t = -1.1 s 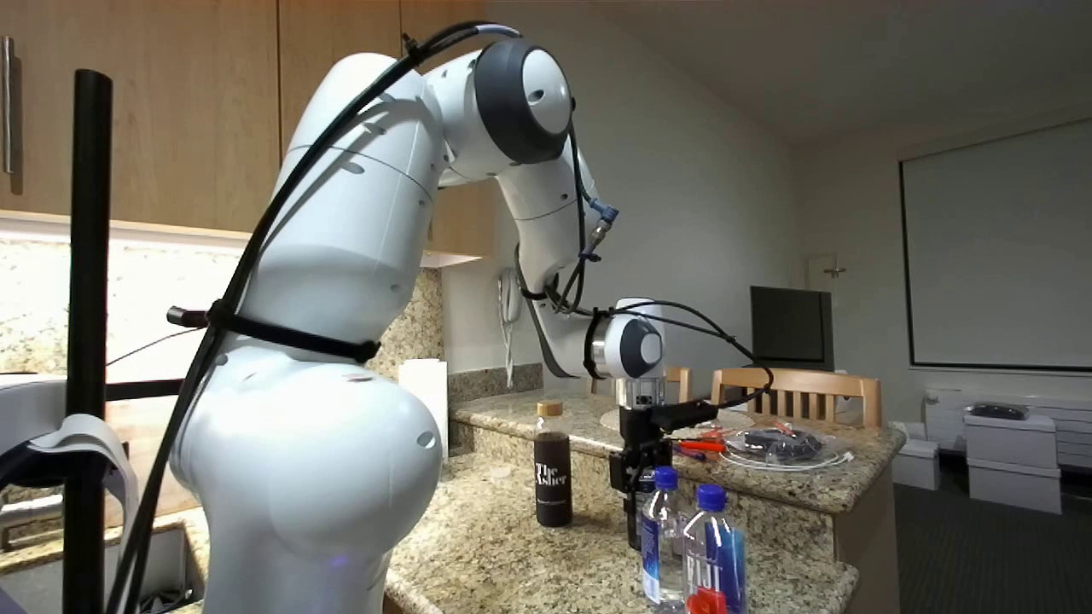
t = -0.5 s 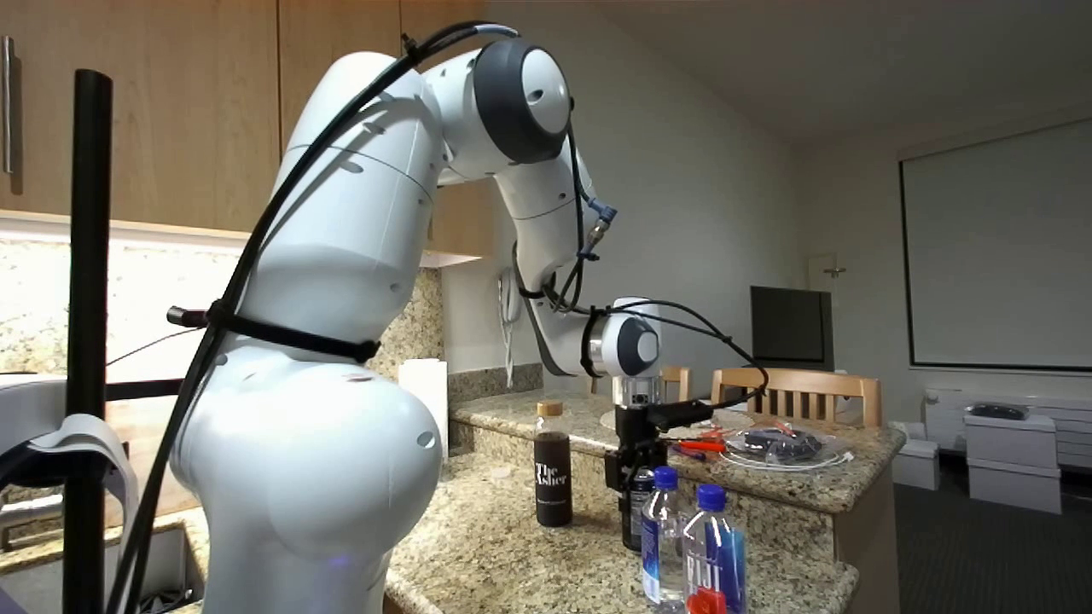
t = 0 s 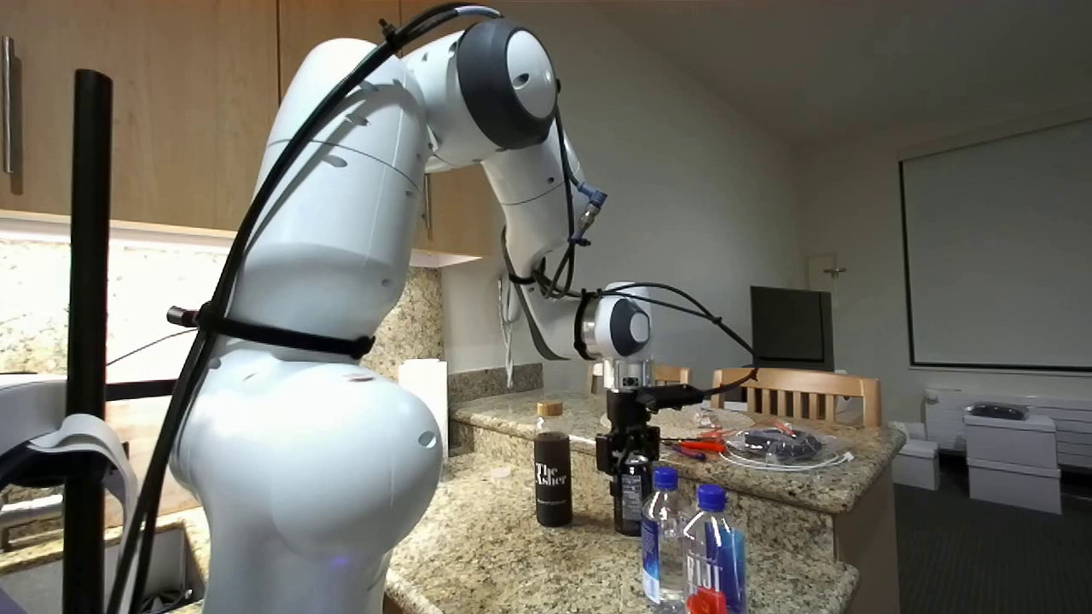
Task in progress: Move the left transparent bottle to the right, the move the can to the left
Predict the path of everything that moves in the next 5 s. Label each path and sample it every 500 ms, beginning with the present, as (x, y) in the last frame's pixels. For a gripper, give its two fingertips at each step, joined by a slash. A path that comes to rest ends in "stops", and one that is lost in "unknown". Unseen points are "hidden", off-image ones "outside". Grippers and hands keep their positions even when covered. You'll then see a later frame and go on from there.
black drink can: (635, 496) (608, 480) (572, 484) (539, 489) (507, 486) (492, 495) (483, 503) (485, 510) stops
gripper: (643, 489)/(618, 497) (619, 473)/(592, 479) (583, 476)/(554, 482) (549, 484)/(520, 493) (519, 480)/(492, 490) (496, 484)/(470, 495) (493, 495)/(467, 507) stops

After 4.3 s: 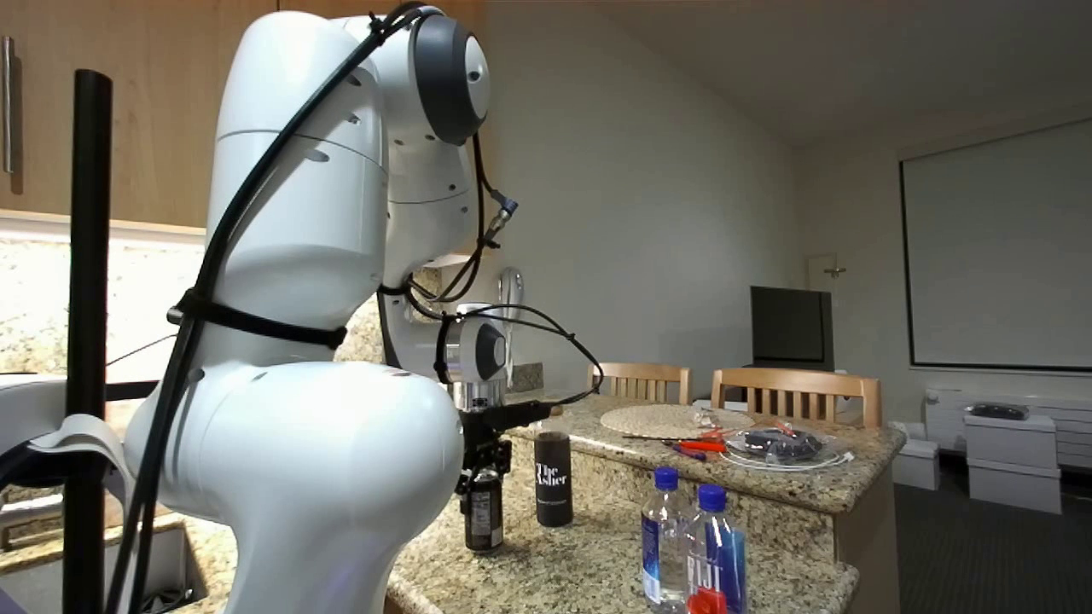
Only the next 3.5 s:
gripper: (494, 501)/(468, 513) (495, 500)/(466, 514) (498, 494)/(464, 510) (503, 477)/(468, 494) (523, 456)/(483, 468) (557, 437)/(509, 446) (585, 434)/(534, 438) (600, 433)/(551, 431)

